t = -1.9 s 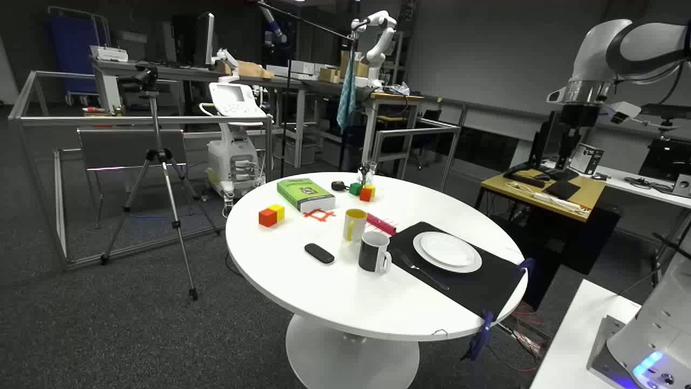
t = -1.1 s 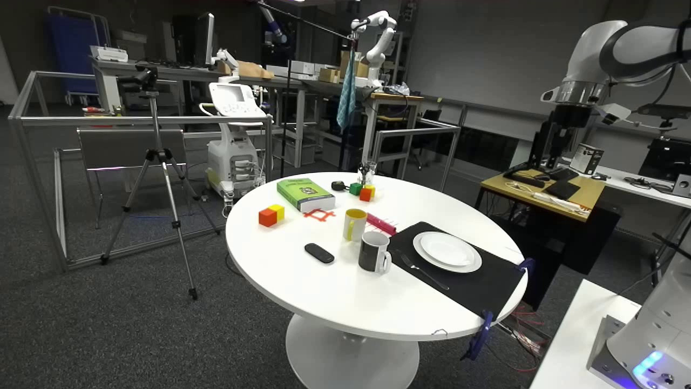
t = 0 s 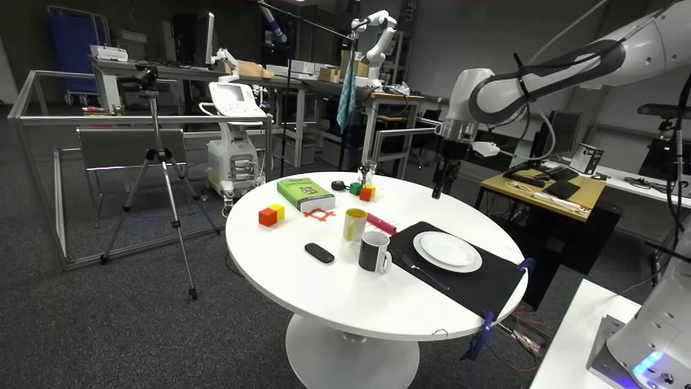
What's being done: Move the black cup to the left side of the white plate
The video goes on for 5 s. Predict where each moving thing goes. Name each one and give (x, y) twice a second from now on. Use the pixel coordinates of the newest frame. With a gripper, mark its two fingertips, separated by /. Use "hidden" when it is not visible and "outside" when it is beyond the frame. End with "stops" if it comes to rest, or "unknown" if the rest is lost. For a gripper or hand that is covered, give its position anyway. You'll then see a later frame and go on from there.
gripper: (446, 194)/(436, 198) (441, 199)/(430, 203) (438, 200)/(427, 205) (426, 223)/(414, 233) (417, 239)/(402, 250) (410, 244)/(394, 255) (403, 246)/(386, 257) (397, 250)/(381, 261) (390, 256)/(381, 262) stops

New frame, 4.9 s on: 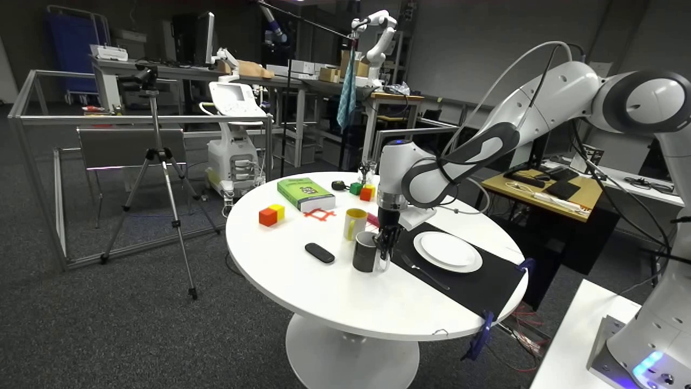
black cup with white handle: (368, 253) (370, 250) (371, 247) (375, 243) (389, 230) (411, 216) (436, 206) (463, 204) (466, 205) stops
gripper: (388, 257)/(384, 259) (386, 253)/(383, 256) (384, 240)/(380, 243) (386, 232)/(382, 234) (400, 220)/(397, 222) (424, 206)/(420, 208) (449, 198)/(446, 199) (476, 195)/(473, 196) (481, 196)/(478, 197) stops

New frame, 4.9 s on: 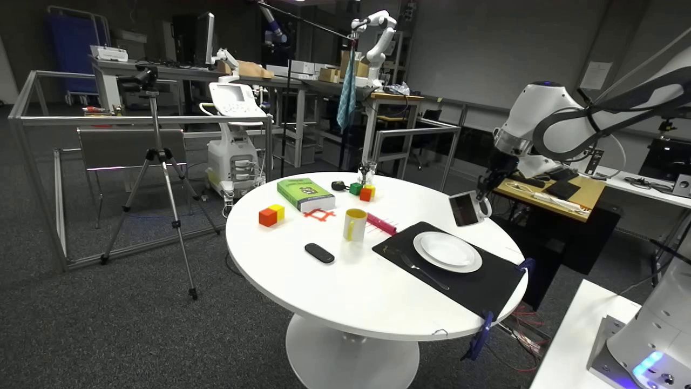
black cup with white handle: (469, 209) (471, 209) (478, 205) (482, 204) (485, 199) (486, 195) (484, 194) (480, 201) (477, 206) (476, 211) (474, 215)
gripper: (481, 198)/(478, 200) (484, 200)/(480, 201) (492, 196)/(489, 197) (495, 195)/(493, 197) (498, 191)/(495, 192) (499, 187)/(496, 188) (496, 186)/(493, 187) (492, 194)/(489, 195) (487, 200)/(484, 201) (485, 203)/(482, 204) (485, 209)/(482, 210)

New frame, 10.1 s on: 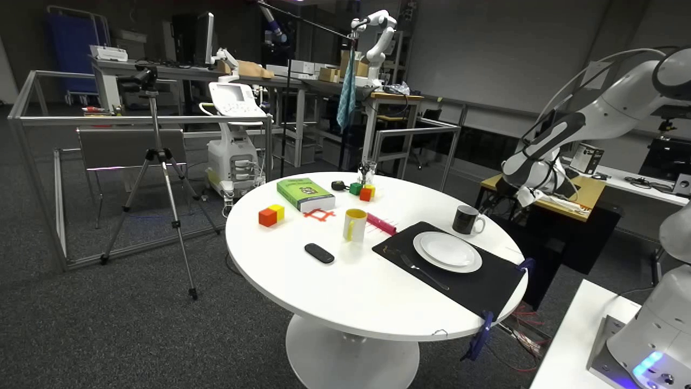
gripper: (491, 208)/(481, 213) (490, 209)/(479, 214) (492, 210)/(481, 214) (503, 209)/(491, 213) (506, 205)/(495, 208) (504, 207)/(494, 210) (498, 212)/(496, 213) (495, 213)/(495, 213) (492, 213)/(492, 213) (489, 215)/(489, 215) (488, 217)/(488, 217)

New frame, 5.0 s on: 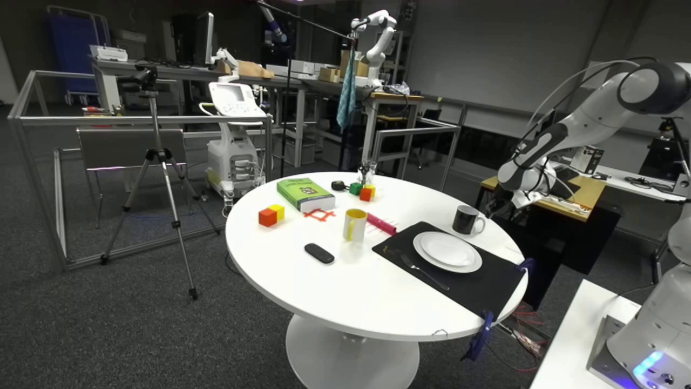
gripper: (488, 217)/(488, 217) (485, 217)/(485, 217) (483, 218)/(483, 218) (482, 218)/(482, 218) (482, 218)/(482, 218) (482, 218)/(482, 218) (491, 209)/(491, 209) (497, 190)/(497, 190) (511, 177)/(511, 177) (517, 170)/(516, 171) (522, 164)/(518, 168)

